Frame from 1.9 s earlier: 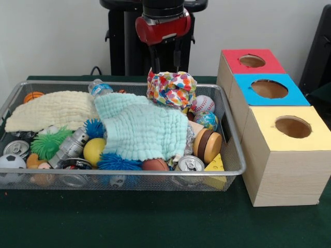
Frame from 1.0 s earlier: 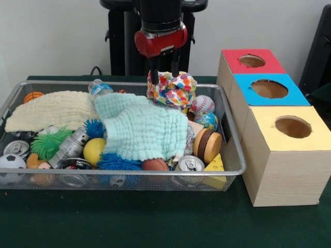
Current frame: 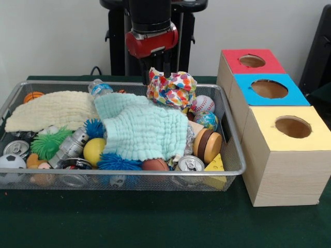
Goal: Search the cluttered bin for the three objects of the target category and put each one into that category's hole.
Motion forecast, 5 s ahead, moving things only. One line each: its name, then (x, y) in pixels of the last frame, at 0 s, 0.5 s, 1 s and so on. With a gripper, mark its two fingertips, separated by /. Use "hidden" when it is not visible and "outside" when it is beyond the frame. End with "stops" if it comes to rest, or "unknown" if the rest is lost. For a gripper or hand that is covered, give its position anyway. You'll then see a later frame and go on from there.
brown monkey toy: (40, 171) (40, 171) (40, 171) (40, 171) (40, 171) (40, 171) (39, 171) (33, 170) stops
silver toy robot: (69, 149) (69, 149) (69, 149) (69, 149) (69, 149) (69, 149) (68, 150) (62, 153) (59, 155) (61, 152) (62, 152)
gripper: (164, 79)/(149, 84) (168, 84)/(153, 90) (166, 92)/(153, 98) (164, 94)/(151, 101) (145, 90)/(130, 95) (113, 100)/(96, 105) (106, 120)/(89, 125) (100, 137)/(83, 144) (98, 133)/(83, 141) (85, 116)/(67, 124) (70, 90)/(50, 98)

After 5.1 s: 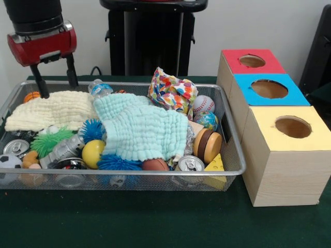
gripper: (69, 90)/(48, 98) (55, 113)/(33, 120) (57, 131)/(36, 139) (58, 136)/(37, 145) (45, 150)/(24, 159) (40, 161)/(20, 171) (40, 161)/(20, 172) (40, 162)/(20, 173) (41, 162)/(20, 173) (41, 163)/(20, 174) (45, 180)/(32, 186)

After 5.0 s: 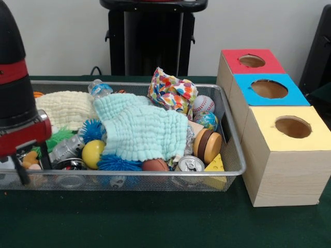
gripper: (42, 171)/(22, 180) (44, 180)/(34, 185) (44, 180)/(34, 185) (42, 168)/(31, 173) (63, 150)/(44, 160) (83, 152)/(66, 163) (88, 154)/(72, 165) (54, 145)/(35, 154) (18, 131)/outside (38, 138)/(21, 146) (61, 149)/(45, 158)

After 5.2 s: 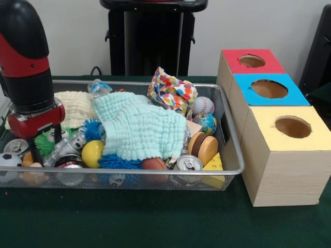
gripper: (57, 155)/(41, 164) (52, 154)/(36, 164) (36, 141)/(19, 150) (35, 139)/(18, 147) (62, 148)/(47, 158) (55, 146)/(40, 156) (43, 142)/(26, 151) (45, 154)/(28, 163) (47, 157)/(30, 167) stops

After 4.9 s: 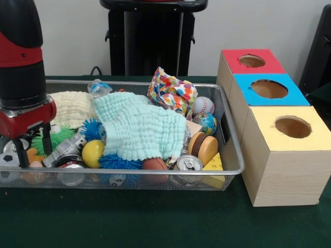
silver toy robot: (65, 150) (65, 150) (65, 150) (65, 150) (65, 150) (65, 150) (58, 149) (56, 148) (59, 148) (64, 148) (69, 148)
gripper: (45, 157)/(28, 167) (37, 156)/(19, 165) (9, 148)/outside (15, 147)/outside (38, 145)/(19, 151) (46, 157)/(27, 163) (32, 172)/(12, 178) (32, 173)/(11, 179) (34, 172)/(12, 178) (41, 171)/(21, 176) (52, 170)/(32, 176)

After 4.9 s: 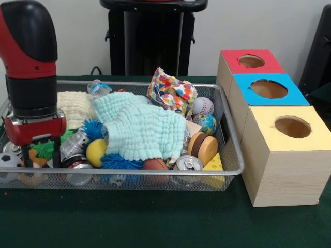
brown monkey toy: (33, 168) (32, 168) (31, 168) (32, 168) (31, 168) (31, 168) (32, 169) (33, 170) (33, 168) (39, 132) (47, 95)
silver toy robot: (70, 148) (68, 149) (68, 149) (71, 147) (67, 149) (65, 150) (66, 148) (68, 148) (67, 148) (70, 142) (67, 148)
gripper: (52, 170)/(32, 176) (43, 176)/(43, 176) (46, 174)/(37, 177) (50, 172)/(30, 178) (42, 170)/(21, 175) (35, 170)/(14, 175) (42, 176)/(21, 181) (37, 182)/(29, 184) (35, 180)/(29, 182) (39, 138)/(33, 139) (61, 98)/(56, 99)

